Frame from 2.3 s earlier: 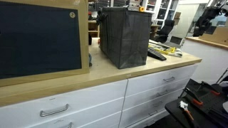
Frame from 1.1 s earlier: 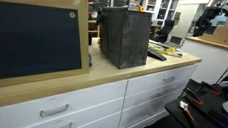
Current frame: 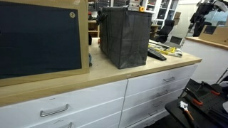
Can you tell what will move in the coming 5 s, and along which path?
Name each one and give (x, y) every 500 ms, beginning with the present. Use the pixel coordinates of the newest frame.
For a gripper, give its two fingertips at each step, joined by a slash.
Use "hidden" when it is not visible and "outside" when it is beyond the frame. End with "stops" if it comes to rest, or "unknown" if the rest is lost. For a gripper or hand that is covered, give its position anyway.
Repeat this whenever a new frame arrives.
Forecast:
gripper: (195, 31)/(190, 29) (181, 25)/(177, 24) (169, 22)/(168, 22) (162, 20)/(163, 20) (153, 20)/(156, 21) (147, 23)/(150, 25) (141, 25)/(144, 27) (138, 26)/(140, 29) (137, 28)/(139, 30) (140, 27)/(142, 28) (149, 24)/(150, 26)

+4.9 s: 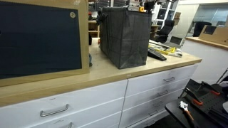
gripper: (147, 23)/(148, 25) (153, 28)/(155, 30) (164, 23)/(169, 26) (176, 25)/(182, 27) (166, 23)/(172, 24) (165, 23)/(170, 24) (165, 23)/(170, 24) (165, 23)/(170, 24) (165, 23)/(170, 24) (161, 25)/(166, 27) (148, 37)/(152, 39)

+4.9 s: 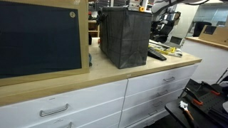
gripper: (149, 36)/(153, 39) (149, 29)/(154, 31) (142, 30)/(147, 32) (139, 26)/(144, 29) (137, 26)/(142, 29) (136, 24)/(142, 25) (136, 26)/(142, 27) stops

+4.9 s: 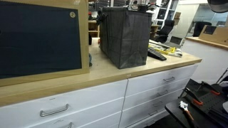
gripper: (136, 26)/(142, 28) (138, 28)/(144, 29) (144, 30)/(149, 31) (147, 29)/(152, 31) (146, 28)/(151, 30) (145, 30)/(149, 32) (143, 29)/(147, 31) (141, 30)/(145, 32) (141, 31)/(143, 33) (141, 31)/(142, 32) (141, 28)/(141, 28)

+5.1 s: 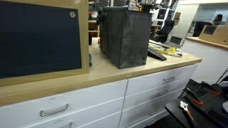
yellow T-handle hex key: hidden hidden hidden hidden (159, 23) (163, 25) (163, 27) (162, 28) (170, 29) (179, 30) (180, 27)
gripper: (141, 27)/(142, 27) (143, 20)/(144, 21) (144, 16)/(145, 16) (148, 16)/(149, 16) (156, 18)/(158, 18) (161, 22)/(162, 22) (160, 25)/(161, 25) (159, 25)/(160, 25) (166, 26)/(167, 27) (177, 27)/(178, 28) (177, 24)/(178, 25)

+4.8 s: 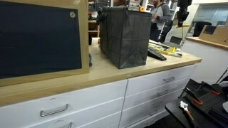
yellow T-handle hex key: (183, 30) (177, 24) (175, 23) (175, 23) (169, 26) (159, 28) (158, 33) (159, 39) (164, 44) (166, 45) (166, 46)
gripper: (179, 26)/(180, 27) (174, 20)/(174, 21) (171, 20)/(172, 20) (171, 20)/(172, 20) (167, 23)/(168, 24) (158, 25)/(159, 26) (153, 27)/(154, 28) (157, 35)/(158, 36) (162, 42)/(163, 43) (163, 42)/(164, 43) (164, 42)/(166, 43)

